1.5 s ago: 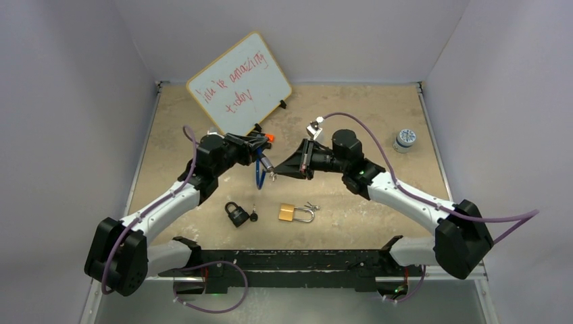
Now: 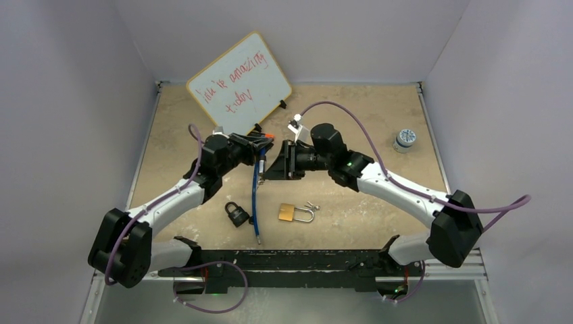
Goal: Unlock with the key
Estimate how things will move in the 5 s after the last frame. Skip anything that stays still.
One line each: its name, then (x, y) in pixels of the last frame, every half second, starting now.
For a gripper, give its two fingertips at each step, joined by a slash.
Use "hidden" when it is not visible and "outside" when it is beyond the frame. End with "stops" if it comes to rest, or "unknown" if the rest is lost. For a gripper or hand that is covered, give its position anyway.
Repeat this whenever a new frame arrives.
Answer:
blue cable lock: (257, 188) (264, 157) (271, 126) (275, 116) (277, 117) (301, 124) (327, 131) (335, 133) (332, 140) stops
black-headed key: (253, 215) (254, 203) (254, 192) stops
robot's left gripper: (271, 142)/(271, 139) (276, 127)/(276, 124) (283, 105)/(283, 102) (286, 101)/(285, 98) (287, 99)/(286, 96) (289, 106)/(291, 104) (309, 123)/(312, 121) (305, 129)/(314, 125) (297, 124)/(312, 121) (293, 117)/(310, 117) (248, 110)/(271, 108)
robot's right gripper: (263, 176)/(268, 177) (286, 155)/(298, 155) (287, 160)/(304, 162) (274, 146)/(290, 147) (275, 134)/(278, 134) (329, 151)/(330, 151) (364, 163)/(365, 163) (373, 156)/(374, 156) (371, 156)/(378, 155) (356, 133)/(372, 134) (288, 165)/(302, 162)

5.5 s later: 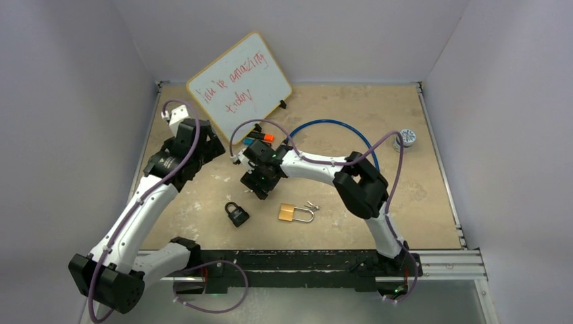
black-headed key: (254, 189) (254, 189) (254, 188) hidden hidden hidden (268, 196) (273, 186) (273, 185) (275, 180) (287, 159)
robot's left gripper: (194, 156)/(217, 145) (189, 165)/(210, 151) (190, 169)/(210, 154) (191, 169)/(211, 153) (195, 171)/(213, 155) (197, 175)/(214, 159) (219, 187)/(236, 170) (254, 179)/(266, 168) (267, 178)/(271, 174) (272, 175)/(272, 175) (286, 147)/(287, 146)
robot's right gripper: (260, 196)/(269, 185) (258, 189)/(262, 182) (253, 189)/(259, 178) (250, 186)/(255, 178) (256, 189)/(261, 182) (257, 188)/(260, 184) (270, 199)/(273, 196) (275, 190)/(278, 188) (273, 189)/(277, 187) (270, 184)/(281, 180) (285, 153)/(293, 154)

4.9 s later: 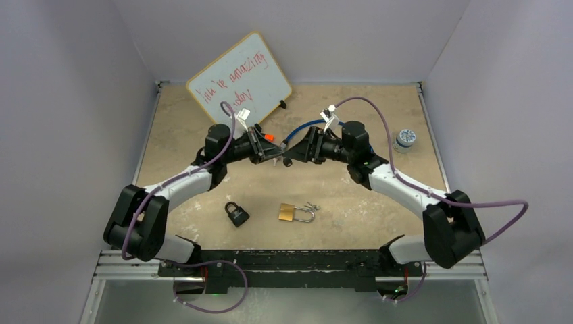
black padlock: (237, 214) (237, 214) (237, 214) (237, 214) (237, 214) (237, 214) (237, 215) (253, 192) (258, 192) (258, 196) (257, 197)
black-headed key: (286, 160) (291, 150) (291, 150) (292, 155) (292, 160) (292, 164) (292, 166) (294, 168) (283, 193) (275, 207) (272, 207)
robot's left gripper: (284, 151)/(285, 151) (290, 138)/(290, 138) (290, 136)/(290, 135) (283, 138)/(288, 131) (247, 161)/(265, 150) (216, 217)/(239, 204) (227, 220)/(246, 210) (247, 198)/(261, 191) (258, 199)/(268, 187) (256, 204)/(265, 191) (257, 205)/(265, 191)
robot's right gripper: (284, 154)/(293, 155) (286, 148)/(287, 149) (287, 148)/(287, 148) (288, 153)/(288, 153) (290, 161)/(290, 161) (291, 168)/(291, 168) (292, 169)/(292, 169) (293, 172)/(293, 172) (282, 200)/(282, 200) (275, 209)/(275, 209) (272, 208)/(272, 208)

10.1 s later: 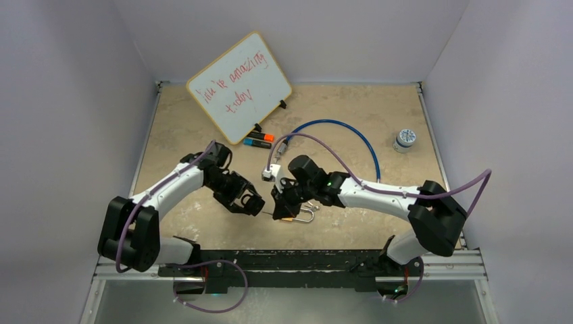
black padlock: (252, 204) (251, 204) (247, 201) (242, 193) (253, 189) (265, 185) (269, 189) stops
black-headed key: (272, 215) (278, 217) (280, 215) (285, 202) (286, 187) (286, 171) (285, 168) (282, 176) (288, 173) (299, 171) (304, 174)
robot's left gripper: (251, 212)/(260, 198) (248, 212)/(258, 200) (243, 208)/(255, 198) (237, 200)/(250, 191) (253, 182)/(269, 182) (264, 175)/(277, 181) (269, 178)/(280, 187) (266, 176)/(283, 189) (252, 164)/(275, 173) (251, 175)/(275, 164) (259, 198)/(276, 187)
robot's right gripper: (273, 216)/(273, 216) (280, 220)/(280, 220) (282, 217)/(282, 217) (286, 204)/(286, 204) (304, 173)/(304, 173) (298, 161)/(298, 161) (286, 170)/(286, 170) (280, 180)/(280, 180) (288, 176)/(288, 176) (300, 176)/(300, 176) (305, 183)/(305, 183)

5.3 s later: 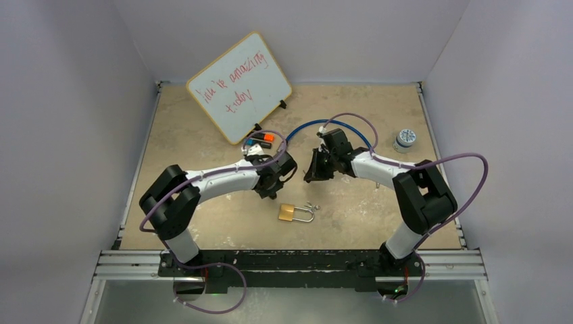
black padlock: (270, 189) hidden hidden hidden hidden (290, 105) (284, 107) (287, 111) stops
black-headed key: (306, 176) (308, 178) (310, 179) (313, 170) (316, 158) (319, 146) (311, 132) (297, 134) stops
robot's left gripper: (267, 191)/(273, 187) (273, 181)/(282, 183) (272, 178)/(285, 182) (276, 180)/(283, 181) (297, 136)/(300, 134) (300, 107)/(296, 104) (293, 108)/(288, 106) (296, 113)/(293, 110) (296, 115)/(293, 112) stops
robot's right gripper: (306, 179)/(306, 179) (307, 178)/(307, 178) (310, 181)/(310, 181) (311, 182)/(311, 182) (323, 153)/(323, 153) (318, 148)/(318, 148) (309, 135)/(309, 135) (296, 136)/(296, 136) (301, 136)/(301, 136) (300, 134)/(300, 134) (296, 137)/(296, 137)

